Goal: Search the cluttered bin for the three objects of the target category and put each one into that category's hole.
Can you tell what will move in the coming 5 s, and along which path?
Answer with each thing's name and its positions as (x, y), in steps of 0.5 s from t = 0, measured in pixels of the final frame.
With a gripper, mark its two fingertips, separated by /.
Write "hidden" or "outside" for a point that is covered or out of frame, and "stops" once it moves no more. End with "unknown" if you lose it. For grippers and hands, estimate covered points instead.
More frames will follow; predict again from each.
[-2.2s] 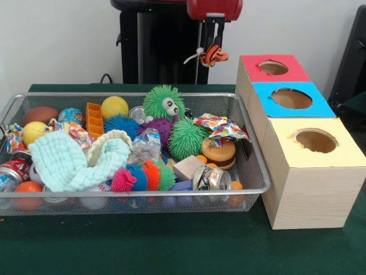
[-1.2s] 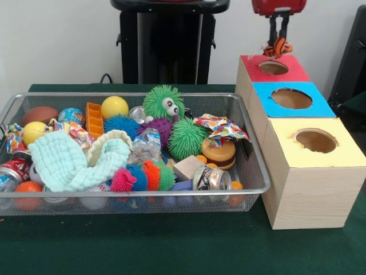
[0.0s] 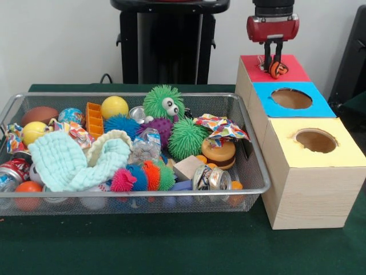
gripper: (272, 71)/(272, 71) (270, 73)/(268, 73) (279, 72)/(263, 73) (279, 69)/(264, 70) (269, 48)/(269, 48) (266, 42)/(266, 42) (224, 50)/(224, 50) (178, 66)/(178, 66) (172, 82)/(172, 82) (162, 86)/(162, 86) (160, 81)/(160, 81)

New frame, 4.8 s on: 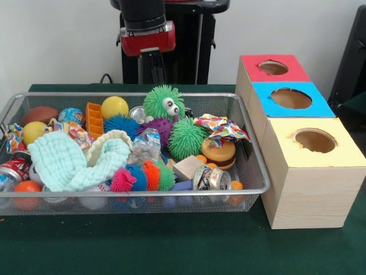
gripper: (158, 85)/(158, 85) (166, 81)/(166, 81) (170, 92)/(170, 92) (153, 104)/(153, 104) (100, 102)/(100, 102) (51, 103)/(51, 103) (60, 125)/(60, 125) (88, 136)/(88, 136) (89, 139)/(89, 139) (88, 139)/(88, 139) (85, 128)/(85, 128)

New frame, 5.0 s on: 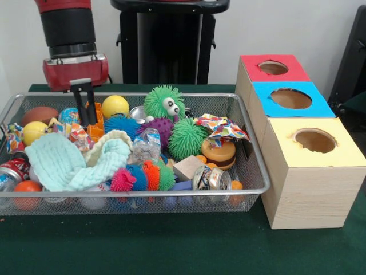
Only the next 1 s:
gripper: (88, 126)/(88, 126) (110, 117)/(110, 117) (84, 121)/(84, 121)

